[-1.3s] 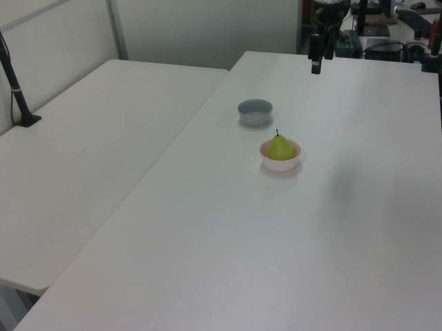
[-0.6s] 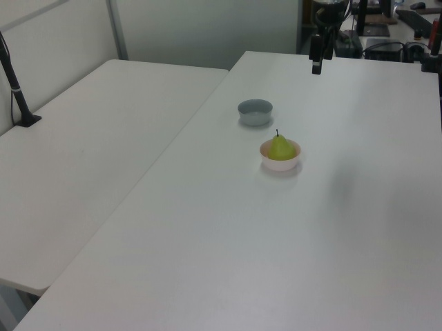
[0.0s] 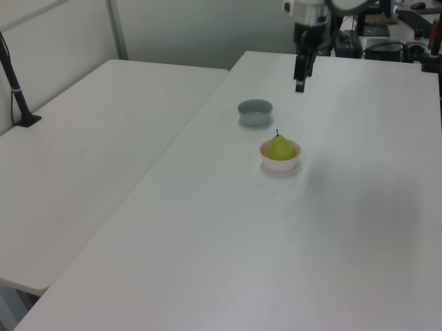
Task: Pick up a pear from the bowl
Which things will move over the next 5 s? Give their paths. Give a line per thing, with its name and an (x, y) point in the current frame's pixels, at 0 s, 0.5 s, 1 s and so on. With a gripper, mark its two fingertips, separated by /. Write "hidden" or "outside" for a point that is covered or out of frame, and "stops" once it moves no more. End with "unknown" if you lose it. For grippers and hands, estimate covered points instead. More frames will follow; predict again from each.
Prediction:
green pear: (281, 149) (281, 149) (281, 149) (281, 149) (280, 147) (283, 130) (292, 101) (295, 108) (290, 117) stops
gripper: (308, 76)/(301, 91) (288, 115)/(282, 131) (283, 136)/(278, 152) (283, 141)/(278, 158) (282, 144)/(278, 158) (281, 124)/(277, 138) (297, 93)/(292, 105) (298, 102)/(293, 113) (293, 109)/(288, 122) (293, 99)/(287, 113) (297, 79)/(288, 93)

